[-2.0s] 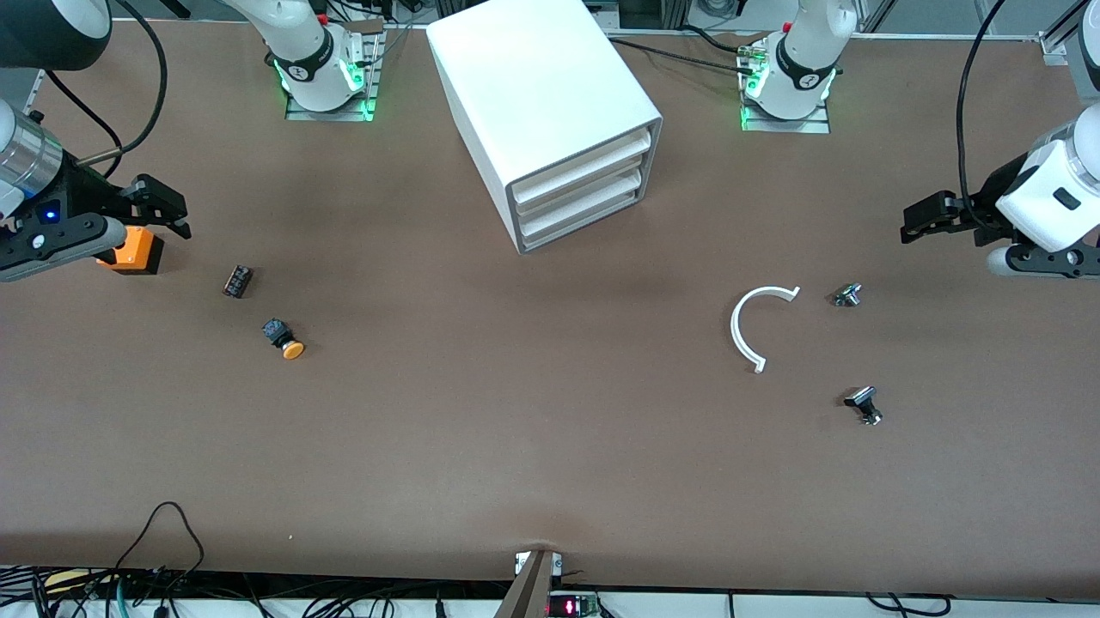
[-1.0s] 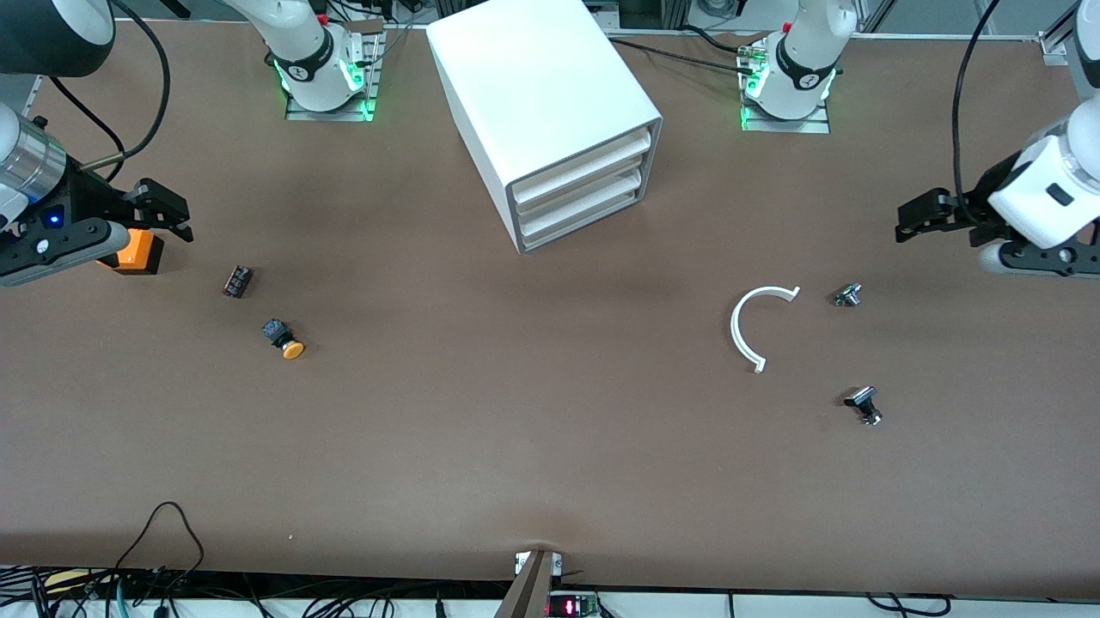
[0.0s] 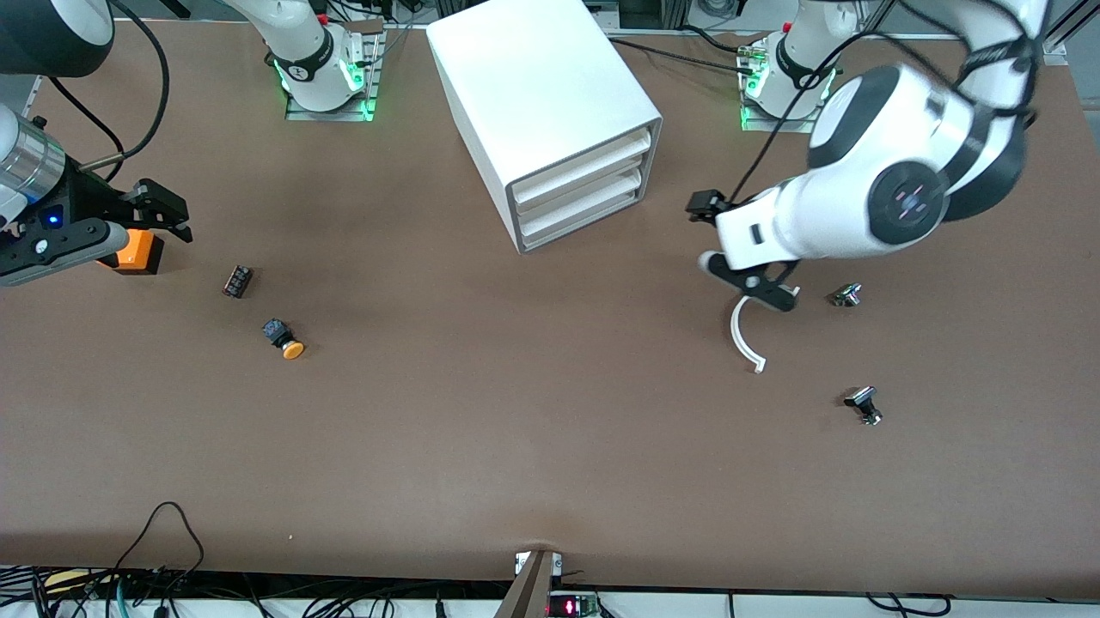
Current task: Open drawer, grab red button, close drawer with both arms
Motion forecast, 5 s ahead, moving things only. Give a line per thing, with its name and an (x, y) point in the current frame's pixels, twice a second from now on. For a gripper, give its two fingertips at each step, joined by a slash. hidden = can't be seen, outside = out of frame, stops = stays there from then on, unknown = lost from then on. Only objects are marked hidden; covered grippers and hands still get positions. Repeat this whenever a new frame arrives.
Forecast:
robot's left gripper: (692, 215)/(740, 243) (643, 215)/(671, 249) (619, 210)/(636, 243) (601, 200)/(613, 232) (586, 187)/(598, 218) (573, 176)/(585, 207) (574, 175)/(585, 206) (573, 171)/(583, 200) (578, 174)/(581, 183) (578, 180)/(580, 185) (589, 197)/(590, 202)

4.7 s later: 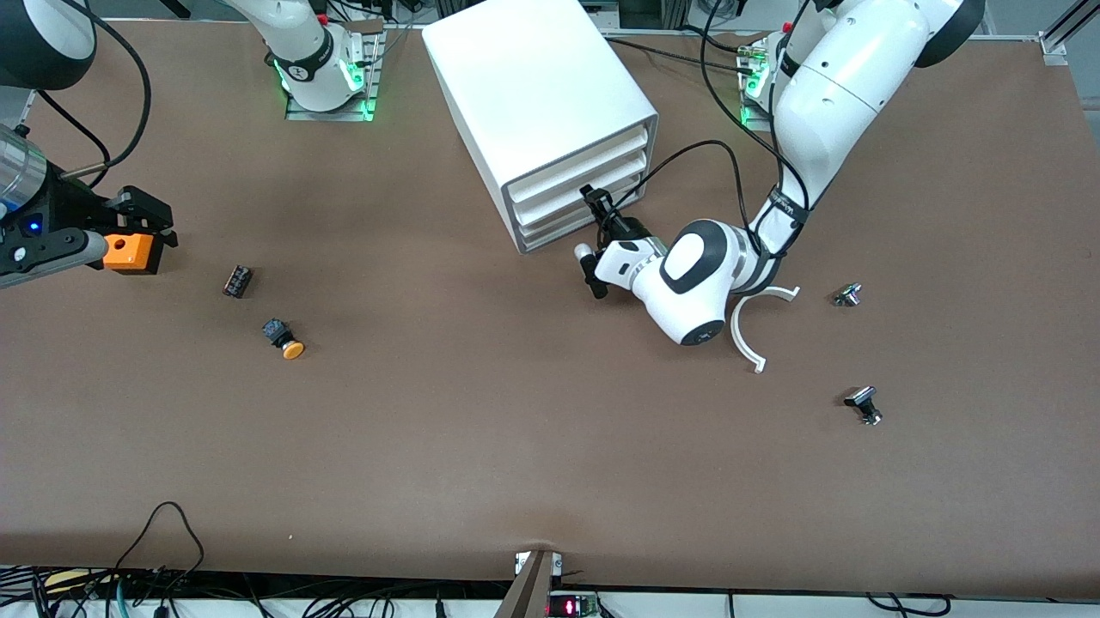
white drawer: (562, 151) (573, 168) (584, 185) (595, 202) (605, 215) (610, 223) stops
red push button: hidden hidden hidden (590, 192) (601, 203) stops
robot's left gripper: (583, 188)/(584, 193) (598, 212)/(599, 217) (612, 233)/(614, 237) (622, 249)/(623, 253) (634, 262)/(636, 267) (637, 268)/(641, 277) (640, 275)/(663, 297) (667, 276)/(703, 298) (744, 279)/(796, 294) (792, 285)/(853, 291) (821, 293)/(883, 293)
robot's right gripper: (103, 262)/(171, 242) (101, 262)/(169, 242) (100, 262)/(168, 242) (101, 262)/(169, 243) (101, 263)/(169, 244) (99, 279)/(168, 260) (98, 279)/(167, 260) (98, 280)/(167, 261) (98, 280)/(167, 261) (107, 281)/(176, 260) (164, 294)/(223, 272)

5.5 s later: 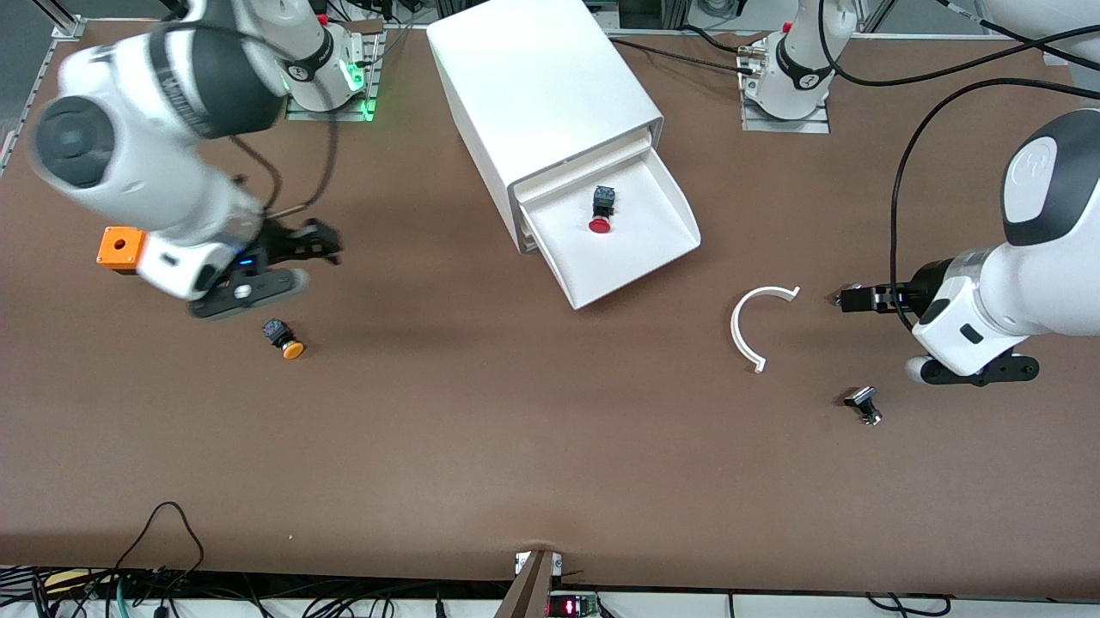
white drawer: (608, 223) (608, 223) (608, 223) (608, 223) (608, 223) (608, 223) (608, 223) (608, 223) (608, 223) (600, 210) (591, 197)
red push button: (603, 209) (603, 209) (603, 209) hidden hidden hidden (498, 259) (411, 285) (243, 335) (229, 347) (220, 358)
robot's left gripper: (844, 302)/(907, 300) (843, 302)/(906, 300) (843, 302)/(905, 300) (842, 302)/(905, 300) (841, 302)/(904, 299) (841, 302)/(904, 300) (814, 334)/(873, 324) (717, 349)/(765, 329) (662, 322)/(706, 298) (629, 302)/(670, 278) (609, 282)/(649, 259)
robot's right gripper: (277, 278)/(334, 261) (440, 247)/(497, 247) (561, 231)/(610, 240) (578, 223)/(624, 233) (583, 224)/(619, 232) (589, 232)/(609, 237) (546, 251)/(569, 255) (388, 295)/(413, 294) (237, 343)/(259, 336) (215, 375)/(234, 365) (201, 375)/(219, 365)

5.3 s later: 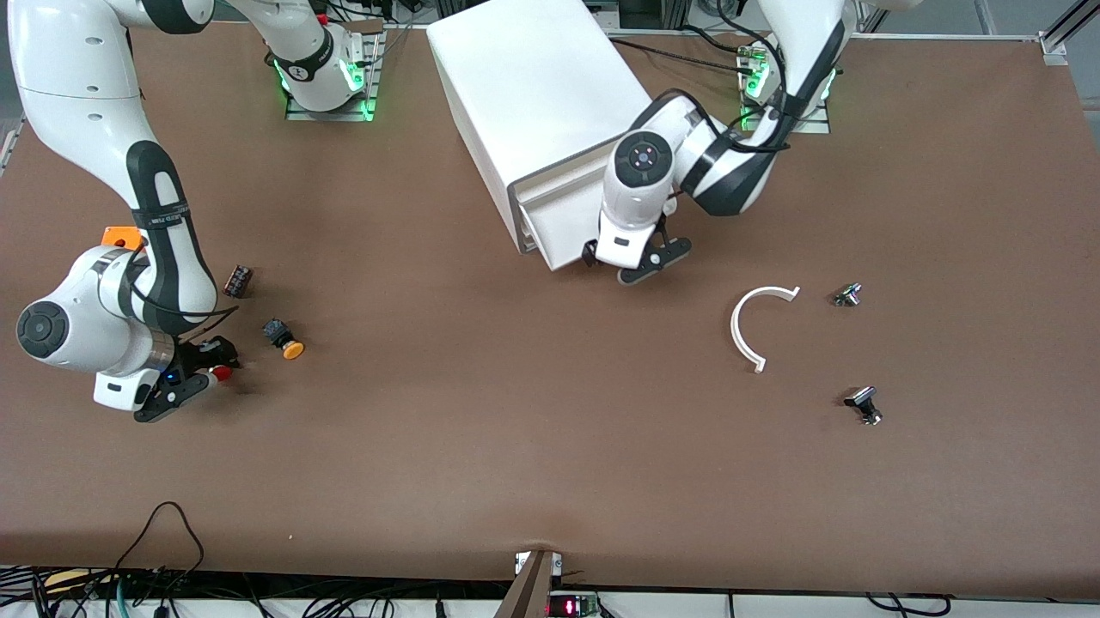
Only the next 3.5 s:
white drawer: (586, 189) (574, 170) (562, 151) stops
robot's left gripper: (598, 258)/(638, 237) (580, 228)/(621, 208) (571, 215)/(612, 195) (575, 222)/(616, 202) (636, 292)/(675, 263) (761, 322)/(804, 290) (847, 312)/(901, 287) (901, 264)/(966, 256)
robot's right gripper: (202, 378)/(232, 362) (198, 371)/(244, 351) (142, 285)/(199, 266) (127, 221)/(188, 202) (87, 225)/(155, 206) (90, 239)/(157, 221) (93, 252)/(161, 234) (106, 253)/(174, 233)

